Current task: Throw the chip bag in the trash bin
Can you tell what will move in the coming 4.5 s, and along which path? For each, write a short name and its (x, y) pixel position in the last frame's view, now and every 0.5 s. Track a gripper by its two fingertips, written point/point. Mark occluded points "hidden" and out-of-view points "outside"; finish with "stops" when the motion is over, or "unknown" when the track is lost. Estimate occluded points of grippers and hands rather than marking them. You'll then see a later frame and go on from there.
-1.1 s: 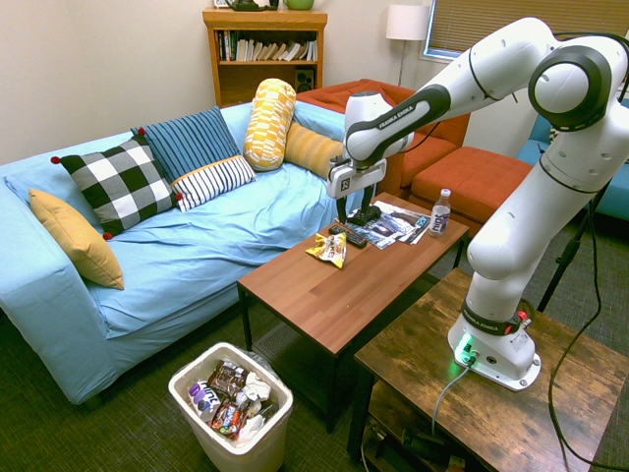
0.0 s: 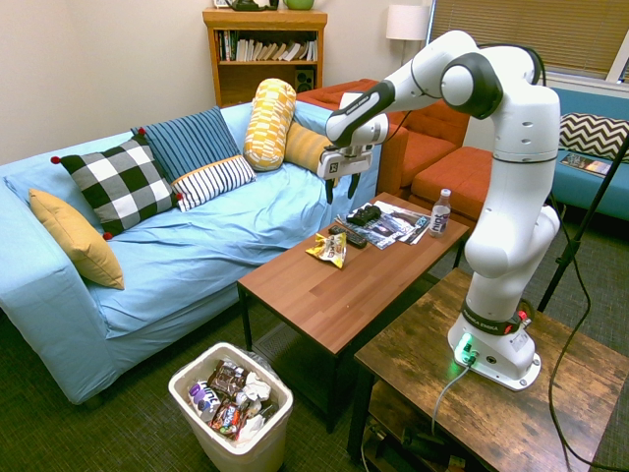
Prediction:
yellow chip bag: (328, 249) (328, 249) (328, 249) (328, 249) (329, 247) (329, 243) (328, 238) (311, 248) (276, 272) (240, 297)
robot gripper: (329, 203)/(350, 198) (325, 220)/(344, 214) (326, 238)/(344, 232) (325, 249)/(345, 243) (327, 253)/(338, 250) (330, 251)/(334, 249) (330, 246)/(333, 244) (315, 254)/(318, 253) (281, 279)/(284, 277) (248, 304)/(251, 301)

